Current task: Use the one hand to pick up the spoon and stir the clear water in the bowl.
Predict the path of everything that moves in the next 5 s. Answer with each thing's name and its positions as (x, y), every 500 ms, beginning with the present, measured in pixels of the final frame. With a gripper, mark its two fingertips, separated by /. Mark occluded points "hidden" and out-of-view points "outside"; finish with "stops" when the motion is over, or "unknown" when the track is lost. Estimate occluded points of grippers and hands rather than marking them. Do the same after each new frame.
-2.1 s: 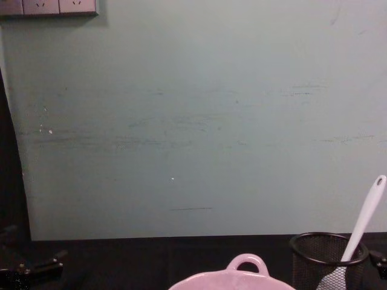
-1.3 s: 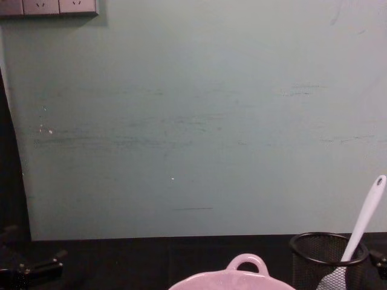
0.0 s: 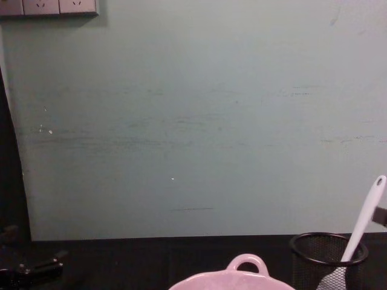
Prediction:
white silicone spatula: (349, 251) (349, 251) (349, 251) (348, 223) (345, 188) (343, 153) (342, 148) (331, 149) (302, 165) (268, 206) (233, 248)
robot's right gripper: (377, 215)/outside (357, 180)/(386, 202) (354, 177)/(370, 192) (363, 183)/(367, 186) (350, 137)/(355, 138) (334, 82)/(339, 81) (336, 77)/(341, 77) (336, 78)/(341, 78) (271, 83)/(276, 83) (227, 150)/(231, 147) (216, 172)/(222, 169)

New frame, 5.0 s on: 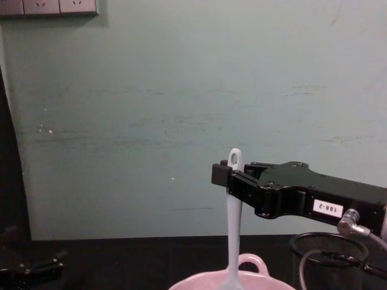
white silicone spatula: (233, 248) (234, 250) (228, 257) (207, 264) (238, 250) (247, 257) (200, 271) (217, 261) (256, 254) (223, 268) (199, 261)
robot's right gripper: (216, 172)/(222, 169) (216, 172)/(221, 170) (214, 180)/(219, 178) (185, 189)/(190, 187) (226, 179)/(231, 177) (241, 187)/(246, 184) (172, 197)/(177, 194) (199, 187)/(204, 184) (252, 182)/(257, 180) (195, 196)/(200, 192) (170, 186)/(176, 183)

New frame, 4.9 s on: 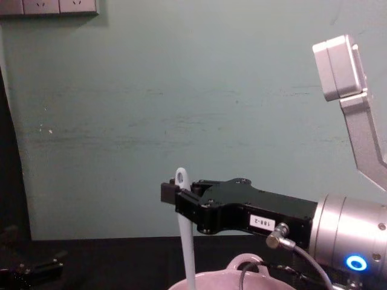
white silicone spatula: (189, 265) (236, 246) (251, 249) (211, 267) (211, 258) (239, 247) (228, 261) (202, 270) (201, 259) (221, 251) (210, 255)
robot's right gripper: (165, 191)/(171, 188) (219, 174)/(224, 172) (248, 181)/(253, 179) (189, 195)/(195, 192) (179, 185)/(185, 182) (240, 177)/(246, 175) (244, 181)/(249, 178) (170, 198)/(176, 195) (172, 184)/(177, 182) (235, 175)/(241, 174) (242, 180)/(247, 178)

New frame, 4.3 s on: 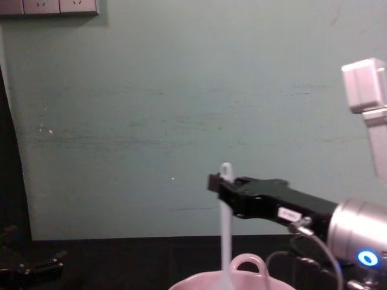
white silicone spatula: (226, 250) (214, 253) (203, 257) (191, 261) (229, 252) (253, 248) (222, 263) (232, 254) (242, 244) (248, 250) (209, 260)
robot's right gripper: (213, 181)/(218, 179) (248, 174)/(254, 172) (206, 195)/(212, 192) (169, 187)/(175, 185) (205, 180)/(211, 178) (243, 176)/(248, 174) (199, 191)/(205, 189) (175, 181)/(181, 180) (214, 175)/(220, 174) (236, 179)/(241, 177) (186, 187)/(192, 185)

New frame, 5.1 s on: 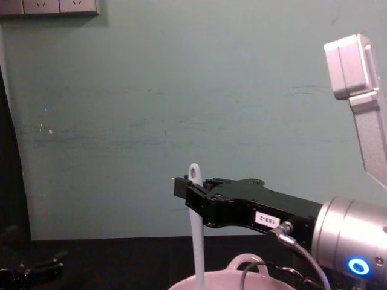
white silicone spatula: (199, 262) (232, 220) (266, 179) (299, 138) (311, 197) (322, 226) (332, 235) (342, 244) (346, 247) stops
robot's right gripper: (179, 184)/(185, 182) (180, 153)/(187, 151) (226, 71)/(232, 70) (278, 70)/(283, 68) (295, 129)/(301, 127) (318, 167)/(322, 167) (335, 166)/(351, 171) (352, 186)/(384, 198) (376, 230)/outside outside (383, 255)/outside

